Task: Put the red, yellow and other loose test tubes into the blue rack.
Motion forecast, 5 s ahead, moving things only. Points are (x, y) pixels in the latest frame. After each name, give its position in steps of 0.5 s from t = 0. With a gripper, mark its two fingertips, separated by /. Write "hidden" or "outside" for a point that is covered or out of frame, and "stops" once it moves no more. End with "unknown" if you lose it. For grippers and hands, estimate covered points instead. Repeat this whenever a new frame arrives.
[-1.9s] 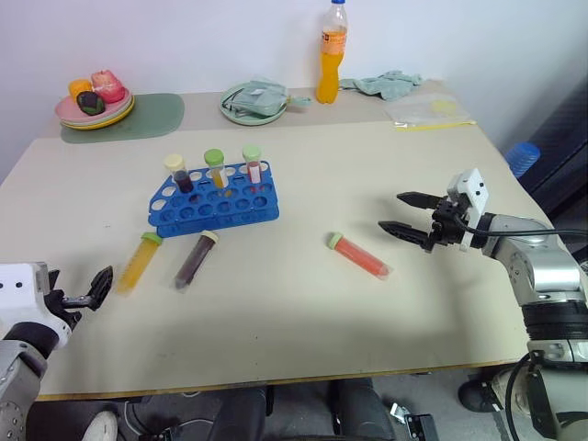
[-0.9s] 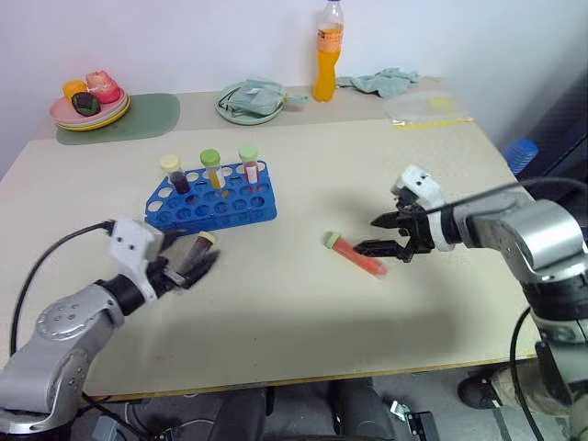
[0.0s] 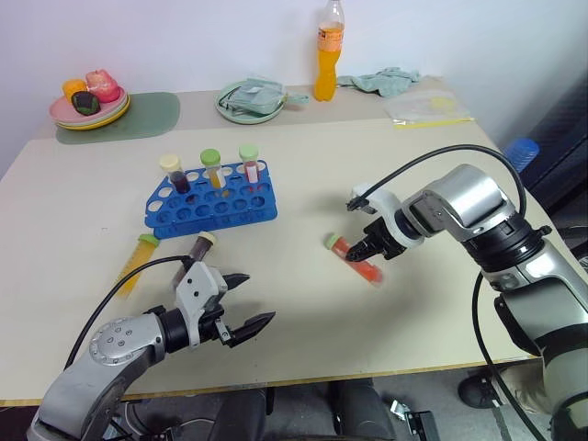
red test tube with light green cap: (355, 259) (281, 188) (253, 176) (248, 178) (242, 181) (240, 181) (237, 180) (237, 180) (239, 180) stops
left gripper: (250, 277)/(276, 312) (204, 252)/(239, 275) (161, 237)/(199, 252) (164, 238)/(202, 254) (168, 236)/(206, 251) (171, 238)/(210, 252) stops
right gripper: (345, 258)/(357, 246) (277, 195)/(288, 180) (243, 175)/(259, 167) (238, 179)/(252, 171) (233, 179)/(247, 171) (232, 185)/(248, 173) (239, 208)/(266, 182) (257, 215)/(281, 190) (239, 199)/(259, 183) (232, 190)/(250, 176) (236, 189)/(251, 178)

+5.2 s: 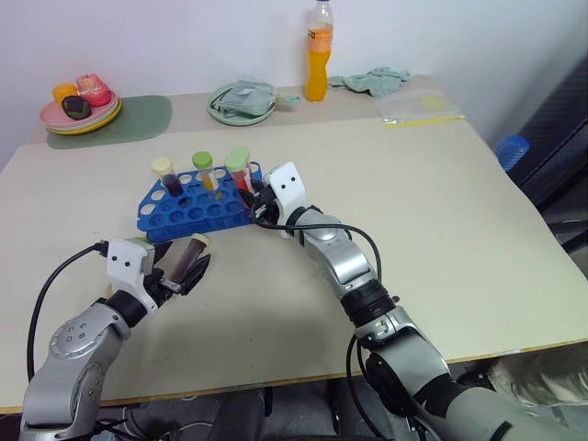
red test tube with light green cap: (244, 184) (249, 195) (249, 195) (249, 195) (249, 195) (249, 195) (265, 193) (262, 193) stops
yellow test tube with green cap: (129, 269) (129, 269) (129, 269) (129, 269) (129, 269) (107, 256) (141, 141) (191, 157) (209, 175) (220, 187) (222, 198)
dark purple test tube with cream cap: (187, 264) (187, 264) (187, 264) (187, 264) (187, 264) (187, 264) (202, 257) (199, 258) stops
left gripper: (172, 242)/(210, 255) (172, 242)/(210, 255) (131, 225)/(173, 236) (123, 243)/(145, 243) (119, 254)/(137, 265) (106, 255)/(115, 262) (135, 153)/(159, 151) (185, 164)/(203, 160) (198, 181)/(220, 178) (207, 187)/(232, 187) (195, 193)/(233, 198)
right gripper: (238, 189)/(252, 180) (224, 208)/(255, 182) (270, 220)/(291, 188) (288, 258)/(300, 218) (288, 265)/(299, 223) (286, 266)/(296, 223) (277, 271)/(288, 229) (274, 260)/(288, 220) stops

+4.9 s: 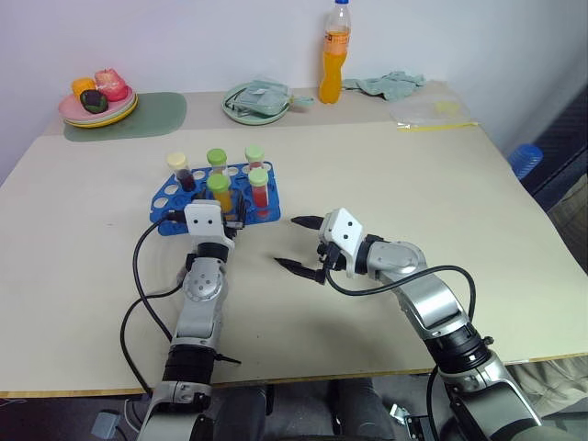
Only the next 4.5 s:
dark purple test tube with cream cap: (198, 258) (195, 260) (195, 260) (174, 243) (154, 180) (167, 179) (178, 185) (180, 185) (179, 194) (175, 205)
left gripper: (204, 187)/(241, 191) (158, 213)/(203, 227) (182, 240)/(211, 253) (168, 239)/(187, 246) (143, 177)/(164, 174) (157, 173)/(177, 168) (168, 176)/(188, 170) (169, 178)/(189, 171) (154, 187)/(185, 182) (129, 197)/(176, 195)
right gripper: (274, 258)/(290, 220) (282, 265)/(296, 224) (284, 285)/(292, 239) (285, 290)/(293, 244) (273, 276)/(283, 232) (272, 271)/(283, 228) (271, 270)/(284, 229) (271, 271)/(284, 230) (275, 268)/(289, 227) (283, 264)/(297, 223)

